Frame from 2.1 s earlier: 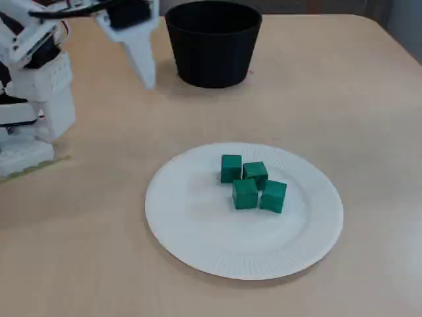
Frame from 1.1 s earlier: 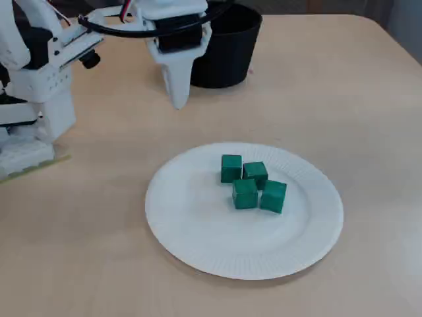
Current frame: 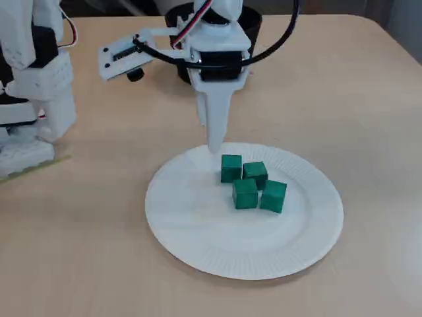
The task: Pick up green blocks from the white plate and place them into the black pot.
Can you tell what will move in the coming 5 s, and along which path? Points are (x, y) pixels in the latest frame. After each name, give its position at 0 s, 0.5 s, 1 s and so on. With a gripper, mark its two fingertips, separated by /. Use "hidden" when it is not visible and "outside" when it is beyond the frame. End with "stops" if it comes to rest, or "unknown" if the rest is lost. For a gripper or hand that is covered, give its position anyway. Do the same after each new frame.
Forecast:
green block: (231, 168) (231, 168) (231, 168) (231, 168) (231, 168) (231, 168) (230, 169) (229, 172) (231, 152) (235, 100) (238, 58)
gripper: (194, 126)/(202, 152) (193, 128)/(198, 158) (204, 128)/(207, 155) (214, 141)/(217, 171) (218, 145)/(220, 170) (225, 148)/(227, 171) (222, 158)/(224, 179) (221, 161)/(222, 173) (226, 154)/(228, 165) (243, 114)/(248, 123) (230, 32)/(239, 36)

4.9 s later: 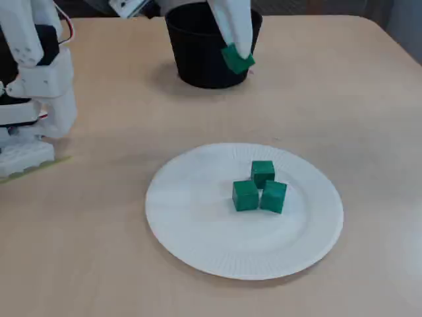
green block: (238, 58) hidden hidden (212, 0) (211, 2) hidden hidden hidden hidden hidden hidden
gripper: (236, 50)/(244, 55) outside outside outside outside outside outside (212, 86)/(212, 86) (217, 126)/(217, 126) (248, 151)/(286, 138) (250, 178)/(296, 170)

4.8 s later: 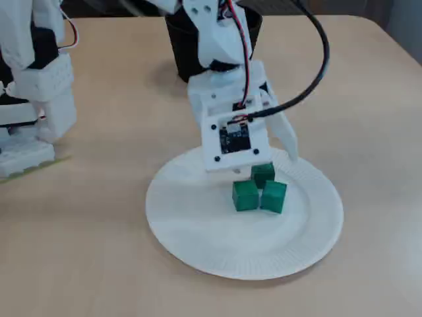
green block: (263, 174) hidden (275, 144) hidden (210, 14) hidden hidden hidden hidden hidden hidden
gripper: (244, 172)/(293, 163) (260, 187)/(293, 182) (272, 144)/(288, 140) outside (215, 21)/(222, 12) (221, 15)/(227, 9) (261, 50)/(261, 50) (228, 118)/(228, 118) (192, 149)/(192, 150) (200, 167)/(210, 191) (225, 184)/(237, 207)

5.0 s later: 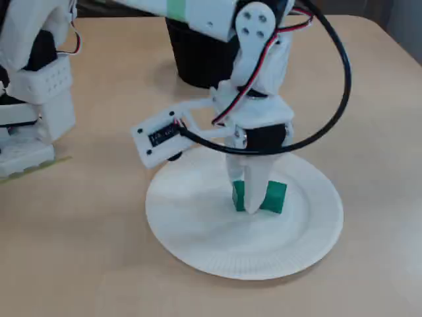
green block: (273, 197) (273, 197) (280, 198) (288, 199) (289, 199) (289, 199) (289, 199) (289, 199) (289, 199) hidden hidden
gripper: (225, 184)/(237, 207) (237, 190)/(245, 201) (281, 0)/outside (231, 3)/outside (218, 15)/outside (245, 58)/(245, 58) (264, 170)/(264, 170) (269, 175)/(317, 176) (261, 199)/(303, 206) (297, 165)/(316, 165) outside

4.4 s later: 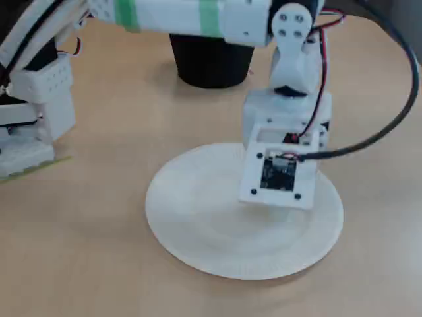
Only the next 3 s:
gripper: (277, 194)/(294, 196) outside (213, 18)/(219, 7) (205, 24)/outside outside (186, 73)/(186, 73) (176, 110)/(176, 110)

